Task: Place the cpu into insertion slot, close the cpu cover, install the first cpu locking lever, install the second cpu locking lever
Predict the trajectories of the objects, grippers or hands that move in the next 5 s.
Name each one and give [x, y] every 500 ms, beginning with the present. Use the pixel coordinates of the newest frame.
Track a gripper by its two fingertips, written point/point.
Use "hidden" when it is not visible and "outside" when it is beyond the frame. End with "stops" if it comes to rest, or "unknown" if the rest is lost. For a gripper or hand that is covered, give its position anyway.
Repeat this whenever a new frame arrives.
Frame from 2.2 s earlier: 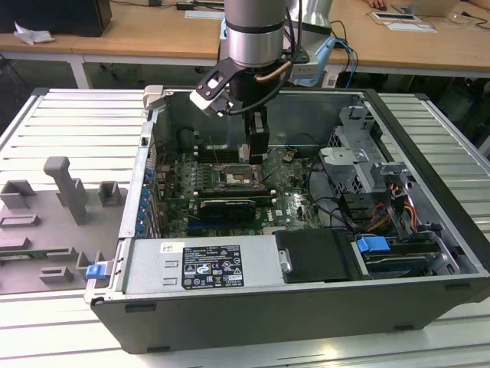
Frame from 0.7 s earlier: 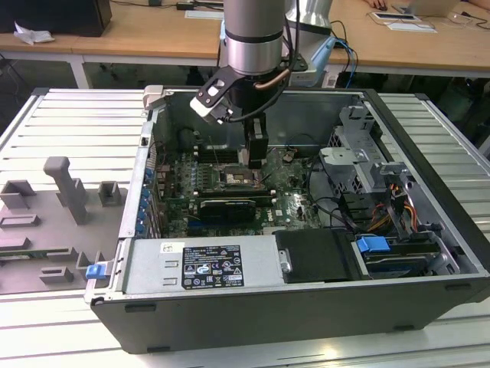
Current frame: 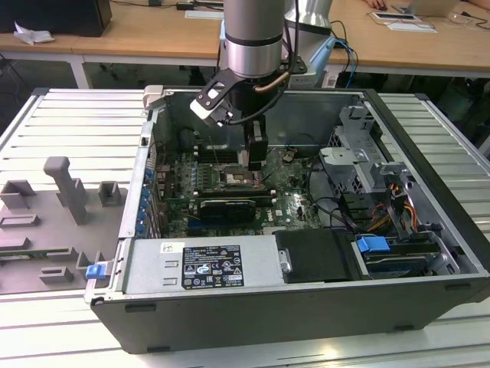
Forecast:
silver CPU chip: [252, 160] [251, 161] [251, 162] [251, 164] [249, 166] [247, 168] [244, 169] [242, 171] [241, 173] stops
gripper: [256, 181]/[253, 163] [256, 182]/[252, 164] [256, 183]/[252, 165] [256, 183]/[252, 166] [255, 187]/[252, 169] [252, 187]/[248, 170] [248, 188]/[245, 171] [246, 192]/[243, 175] stops

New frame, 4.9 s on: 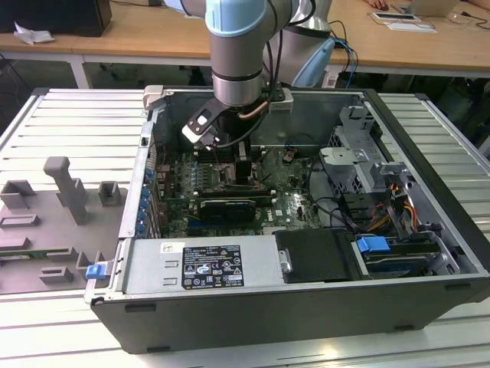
gripper: [243, 193]/[240, 176] [243, 193]/[240, 177] [242, 194]/[240, 178] [242, 195]/[239, 178] [242, 195]/[239, 179] [242, 196]/[239, 177] [242, 195]/[239, 175] [242, 194]/[239, 175] [243, 192]/[239, 174] [242, 191]/[240, 174] [241, 183]/[241, 182]

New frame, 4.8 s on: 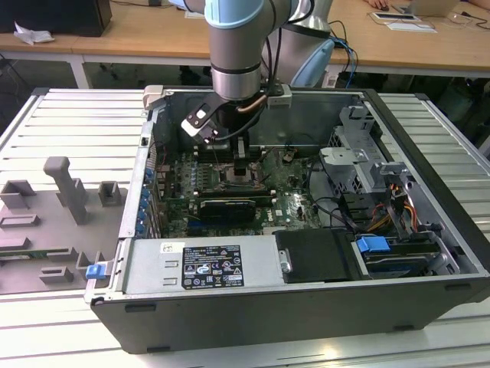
gripper: [242, 185]/[241, 180] [241, 182]/[241, 182] [241, 181]/[241, 181] [241, 181]/[241, 181] [242, 177]/[242, 177] [242, 172]/[242, 172] [242, 162]/[242, 161] [244, 157]/[244, 157] [247, 154]/[247, 154] [264, 157]/[264, 157] [270, 160]/[270, 160]

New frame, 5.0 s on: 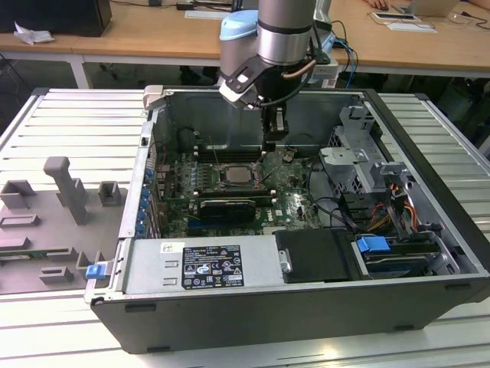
gripper: [270, 160]/[270, 160] [274, 160]/[274, 160] [278, 160]/[278, 160] [283, 161]/[282, 161] [286, 161]/[286, 161] [290, 163]/[290, 163] [286, 167]/[286, 167] [282, 167]/[282, 167] [280, 167]/[280, 167] [278, 168]/[278, 167] [276, 168]/[276, 167]

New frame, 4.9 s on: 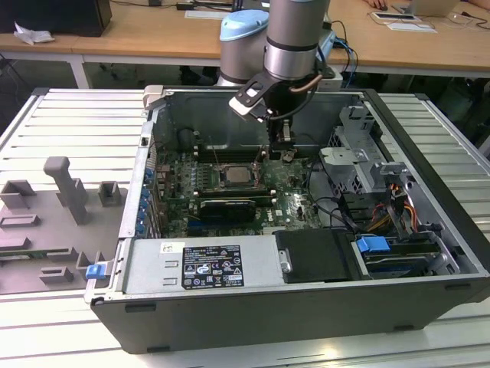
metal CPU socket cover: [260, 164] [259, 163] [258, 163] [258, 163] [257, 163] [257, 163] [256, 163] [249, 168] [239, 175] stops
gripper: [276, 168]/[276, 167] [275, 168]/[275, 168] [273, 168]/[273, 168] [272, 168]/[272, 168] [271, 168]/[271, 168] [270, 168]/[270, 168] [269, 168]/[268, 168] [267, 168]/[267, 168] [265, 168]/[265, 168] stops

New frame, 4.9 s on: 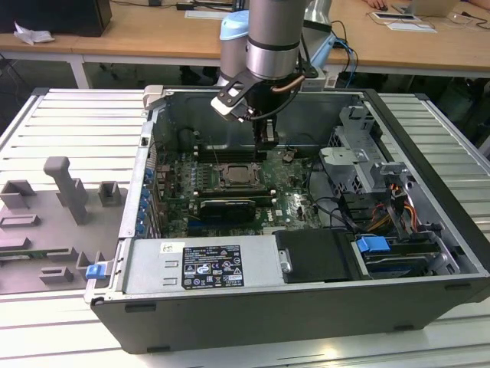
gripper: [262, 168]/[262, 168] [261, 168]/[261, 168] [259, 169]/[259, 168] [258, 169]/[258, 168] [257, 169]/[257, 168] [255, 169]/[255, 169] [252, 169]/[252, 169] [250, 170]/[250, 169] [249, 170]/[249, 170] stops

